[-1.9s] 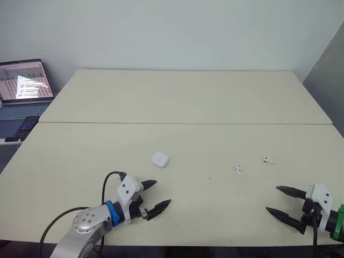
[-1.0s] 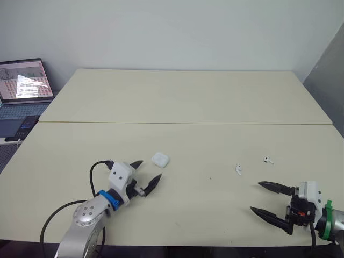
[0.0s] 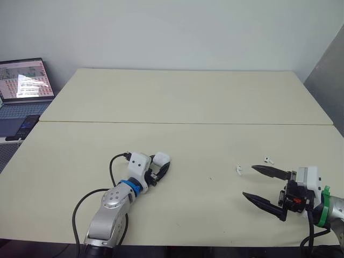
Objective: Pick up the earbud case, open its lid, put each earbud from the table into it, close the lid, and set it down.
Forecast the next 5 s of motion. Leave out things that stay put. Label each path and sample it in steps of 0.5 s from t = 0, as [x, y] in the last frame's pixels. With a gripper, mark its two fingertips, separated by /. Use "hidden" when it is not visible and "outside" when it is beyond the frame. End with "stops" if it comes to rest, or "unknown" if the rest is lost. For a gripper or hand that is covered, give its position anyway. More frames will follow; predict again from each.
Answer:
white earbud case: [161, 160] [196, 135] [213, 135] [216, 136] [214, 138] [214, 153] [213, 161] [213, 161] [213, 161] [212, 161] [211, 157]
left gripper: [156, 155]/[170, 162] [190, 130]/[206, 139] [208, 127]/[223, 142] [212, 127]/[226, 143] [208, 130]/[223, 146] [199, 142]/[213, 161] [189, 155]/[203, 174] [199, 148]/[207, 169] [214, 153]/[213, 175] [213, 152]/[212, 172] [210, 147]/[212, 165]
right gripper: [251, 167]/[242, 192] [246, 142]/[235, 154] [228, 133]/[223, 136] [222, 132]/[218, 133] [223, 135]/[219, 136] [227, 141]/[223, 141] [236, 153]/[228, 156] [236, 172]/[227, 187] [256, 162]/[241, 183] [260, 164]/[243, 184] [261, 161]/[243, 180]

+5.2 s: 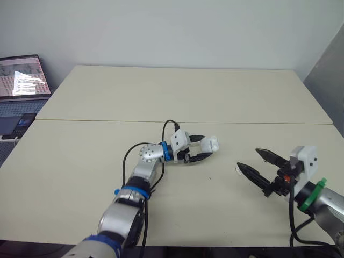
white earbud case: [210, 145] [207, 128] [208, 131] [208, 132] [209, 133] [209, 134] [208, 134] [206, 137] [216, 134] [209, 161] [207, 162]
left gripper: [206, 137]/[213, 153] [200, 121]/[214, 135] [202, 124]/[217, 138] [203, 124]/[218, 138] [204, 125]/[218, 140] [204, 126]/[217, 141] [203, 126]/[217, 141] [205, 126]/[221, 147] [198, 137]/[212, 158] [206, 152]/[207, 176] [207, 155]/[208, 174]
right gripper: [255, 149]/[237, 162] [230, 132]/[219, 133] [214, 120]/[210, 120] [216, 124]/[213, 124] [211, 127]/[208, 127] [211, 129]/[207, 128] [211, 130]/[207, 130] [209, 133]/[204, 133] [220, 130]/[215, 130] [213, 153]/[209, 160] [212, 146]/[208, 155]

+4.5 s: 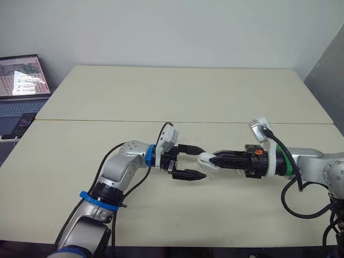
white earbud case: [209, 161] [207, 162] [205, 164] [203, 164] [202, 163] [202, 161] [194, 169] [187, 171] [185, 169] stops
left gripper: [206, 152]/[207, 176] [207, 155]/[208, 174] [207, 157]/[209, 173] [207, 160]/[210, 171] [207, 159]/[210, 169] [207, 160]/[210, 169] [199, 169]/[202, 178] [191, 171]/[195, 179] [189, 168]/[194, 176] stops
right gripper: [213, 153]/[209, 160] [212, 146]/[208, 155] [212, 138]/[207, 150] [212, 133]/[206, 148] [213, 139]/[206, 158] [216, 135]/[207, 154] [238, 142]/[225, 157] [248, 156]/[232, 170] [242, 163]/[234, 170] [239, 159]/[236, 161] [248, 157]/[242, 158]

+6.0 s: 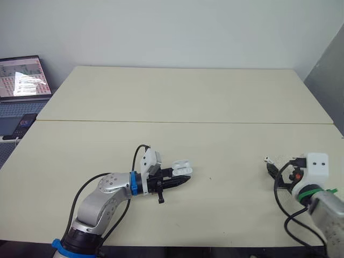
white earbud: hidden hidden hidden hidden [266, 183] [264, 196] [266, 204] [267, 211] [267, 211] hidden hidden
right gripper: [285, 164]/[267, 163] [281, 169]/[265, 168] [274, 169]/[270, 168] [273, 168]/[268, 168] [263, 179]/[261, 184] [259, 190]/[262, 203] [260, 195]/[269, 218] [262, 200]/[272, 230] [265, 198]/[266, 228] [263, 199]/[261, 221] [251, 183]/[249, 197]

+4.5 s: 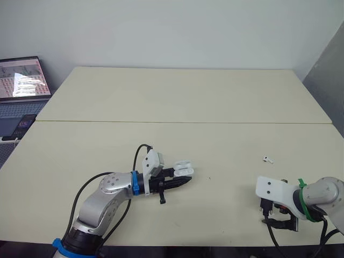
white earbud case: [184, 170] [187, 167] [189, 165] [211, 132] [210, 128] [210, 123] [209, 119] [208, 120] [208, 121] [197, 137] [194, 154]
white earbud: hidden hidden [241, 171] [229, 114] [222, 115] [216, 117] [210, 119] [209, 121] [207, 121] [197, 137] [193, 155]
left gripper: [188, 169]/[192, 177] [191, 167]/[195, 175] [193, 164]/[198, 173] [215, 130]/[221, 137] [214, 127]/[220, 133] [213, 123]/[219, 129] [212, 120]/[219, 126] [211, 120]/[218, 126] [211, 119]/[217, 124] [201, 134]/[207, 140] [197, 152]/[203, 159]
right gripper: [263, 199]/[261, 221] [251, 183]/[249, 197] [239, 167]/[238, 173] [228, 111]/[224, 115] [222, 112]/[217, 116] [217, 114]/[211, 117] [212, 115]/[206, 118] [217, 116]/[207, 120] [232, 111]/[215, 118] [266, 122]/[249, 131] [275, 156]/[263, 166]

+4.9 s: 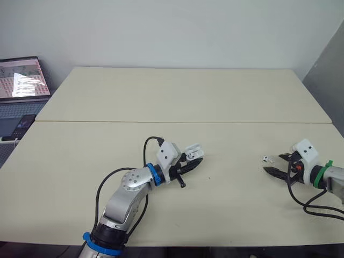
white earbud case: [194, 153] [194, 155] [196, 157] [196, 157] [197, 157] [198, 157] [198, 157] [202, 153] [207, 145] [212, 138] [213, 138]
white earbud: [193, 154] [193, 156] [195, 157] [196, 157] [196, 158] [197, 158] [198, 159] [201, 154] [206, 146] [212, 138] [212, 139]
white earbud: [268, 160] [267, 160] [268, 187] [275, 198] [282, 204] [282, 204] [282, 204] [272, 187] [256, 157] [240, 127] [218, 124]
left gripper: [197, 151]/[203, 158] [198, 154]/[204, 161] [200, 155]/[205, 162] [200, 155]/[206, 162] [200, 155]/[206, 163] [201, 156]/[207, 164] [202, 156]/[207, 164] [205, 151]/[211, 159] [210, 143]/[216, 150] [216, 135]/[222, 141] [217, 135]/[223, 142]
right gripper: [278, 155]/[263, 167] [266, 157]/[261, 161] [266, 182]/[264, 190] [268, 188]/[273, 203] [272, 189]/[282, 210] [278, 191]/[283, 211] [279, 193]/[280, 213] [269, 178]/[268, 194] [254, 151]/[251, 161] [239, 123]/[235, 128] [218, 119]/[213, 123]

